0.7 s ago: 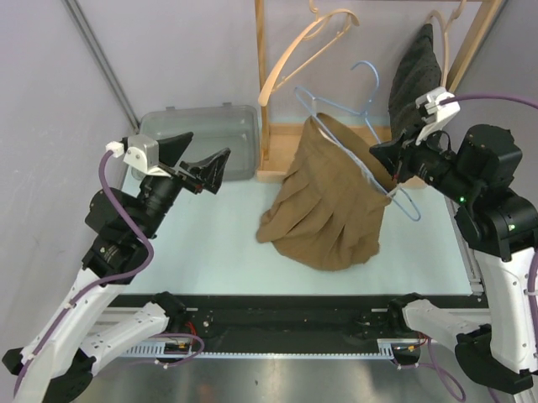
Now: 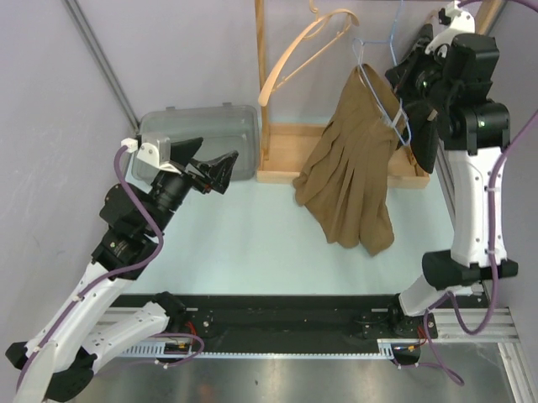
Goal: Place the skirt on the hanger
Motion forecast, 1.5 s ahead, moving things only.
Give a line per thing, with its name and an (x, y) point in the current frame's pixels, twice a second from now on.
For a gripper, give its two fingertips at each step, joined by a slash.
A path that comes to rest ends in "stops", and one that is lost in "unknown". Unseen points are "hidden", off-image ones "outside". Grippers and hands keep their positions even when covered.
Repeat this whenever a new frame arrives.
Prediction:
brown pleated skirt: (351, 163) (351, 153) stops
light blue wire hanger: (382, 77) (385, 65) (388, 66) (389, 67)
robot's left gripper: (204, 138)/(235, 150) (205, 142)/(236, 153) (204, 152)/(236, 155) (187, 180)/(218, 178)
robot's right gripper: (391, 72)/(391, 72) (391, 55)/(391, 55) (389, 41)/(416, 51) (383, 104)/(417, 104)

